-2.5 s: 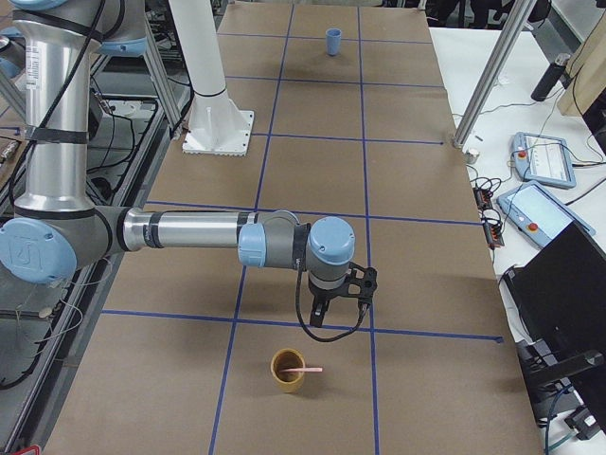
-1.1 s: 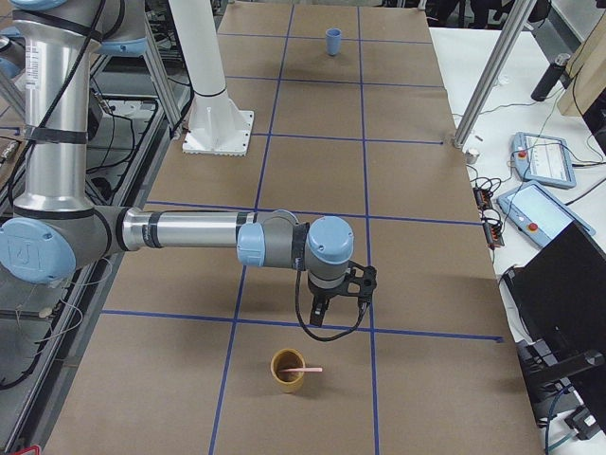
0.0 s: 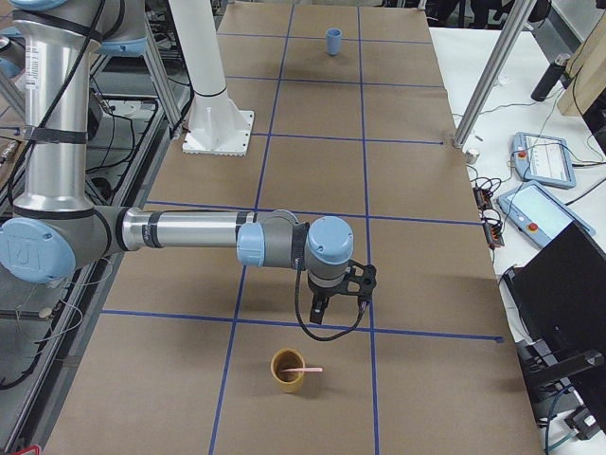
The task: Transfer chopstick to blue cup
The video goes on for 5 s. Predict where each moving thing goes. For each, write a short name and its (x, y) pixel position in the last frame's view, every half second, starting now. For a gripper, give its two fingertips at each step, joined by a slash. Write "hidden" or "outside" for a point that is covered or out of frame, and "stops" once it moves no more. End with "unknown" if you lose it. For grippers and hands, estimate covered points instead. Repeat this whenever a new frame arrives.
blue cup: (333, 42) (333, 42) (333, 42) (333, 42) (334, 42) (334, 42) (335, 42) (345, 61) (356, 83) (362, 107) (358, 126)
robot's left gripper: outside outside (345, 6)/(344, 14) (338, 17)/(338, 24) (336, 26)/(334, 34) (335, 32)/(333, 39) (334, 37)/(334, 38) (350, 31)/(350, 32) (358, 61)/(358, 61) (359, 105)/(360, 106) (355, 120)/(355, 121)
robot's right gripper: (327, 283)/(319, 316) (328, 281)/(320, 314) (329, 276)/(321, 309) (328, 277)/(320, 310) (326, 279)/(318, 311) (326, 278)/(318, 311) (329, 275)/(321, 308) stops

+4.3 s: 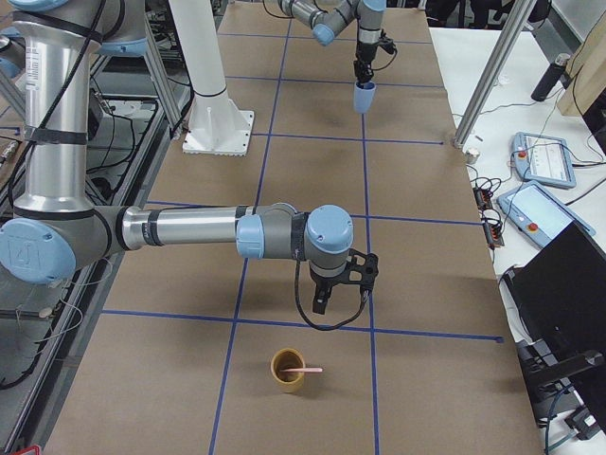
blue cup: (364, 98) (359, 123) (356, 126) stops
robot's left gripper: (360, 91)/(360, 91) (356, 119)/(357, 119) (353, 119)/(353, 120) (350, 117)/(350, 118) (348, 109)/(352, 115) (360, 69)/(364, 79) (364, 55)/(367, 65) stops
robot's right gripper: (330, 273)/(322, 305) (331, 273)/(323, 306) (333, 271)/(325, 304) (333, 270)/(326, 303) (333, 271)/(325, 304) (329, 279)/(325, 313) (319, 312)/(311, 348) (305, 331)/(291, 368) (310, 338)/(296, 375) (320, 346)/(307, 384) (322, 354)/(309, 392)

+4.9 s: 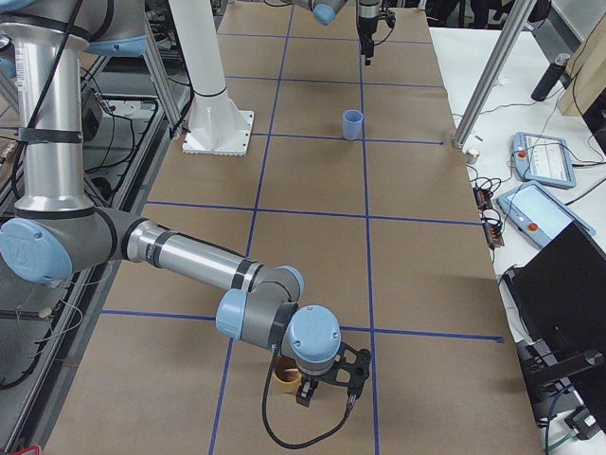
pink chopstick: (301, 371) (301, 371) (301, 371) (301, 371) (301, 371) hidden hidden hidden hidden (354, 344) (402, 288)
robot's left gripper: (363, 56)/(367, 66) (363, 56)/(367, 66) (362, 54)/(366, 65) (361, 54)/(365, 64) (361, 54)/(365, 64) (361, 54)/(365, 64) (361, 54)/(365, 64) (361, 54)/(365, 64) (360, 55)/(364, 65) (360, 55)/(364, 65) (370, 41)/(372, 51)
robot's right gripper: (323, 353)/(310, 392) (316, 355)/(302, 392) (314, 359)/(303, 388) (316, 360)/(306, 387) (314, 367)/(310, 379) (317, 369)/(316, 373) (314, 364)/(313, 368) (305, 357)/(304, 361) (319, 363)/(317, 367) (373, 335)/(372, 339) (443, 233)/(443, 236)

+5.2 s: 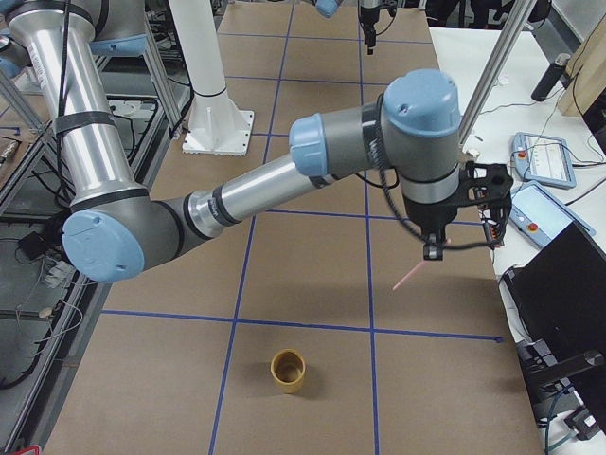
pink chopstick: (420, 265) (402, 210) (383, 155) (364, 100) (359, 99) (360, 100) (359, 104) (358, 108) (361, 110) stops
robot's left gripper: (376, 32)/(378, 42) (380, 7)/(380, 18) outside/(370, 5) stops
robot's right gripper: (447, 200)/(447, 203) (433, 126)/(434, 128) (404, 87)/(404, 90) (376, 81)/(376, 83) (371, 80)/(372, 81) (371, 82)/(371, 84) (370, 90)/(371, 91) (365, 95)/(365, 96) (367, 92)/(369, 101) (387, 89)/(390, 107) (403, 152)/(407, 175)

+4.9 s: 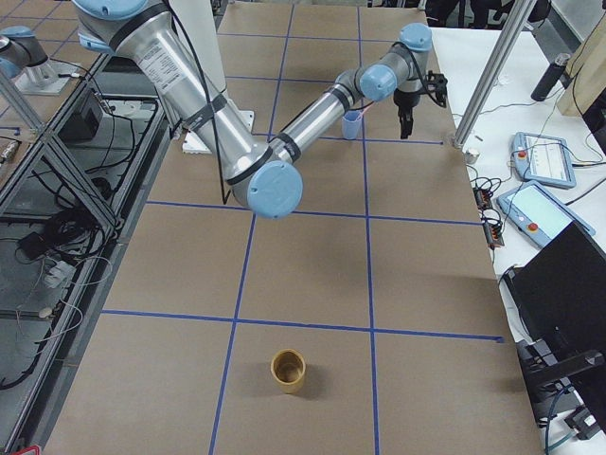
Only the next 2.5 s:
robot's left gripper: outside/(369, 8) outside/(367, 8) outside/(363, 8) outside/(355, 5) outside outside
robot's right gripper: (402, 132)/(406, 154) (391, 215)/(399, 242) (353, 282)/(360, 316) (340, 311)/(345, 347) (341, 318)/(342, 355) (344, 315)/(345, 351)

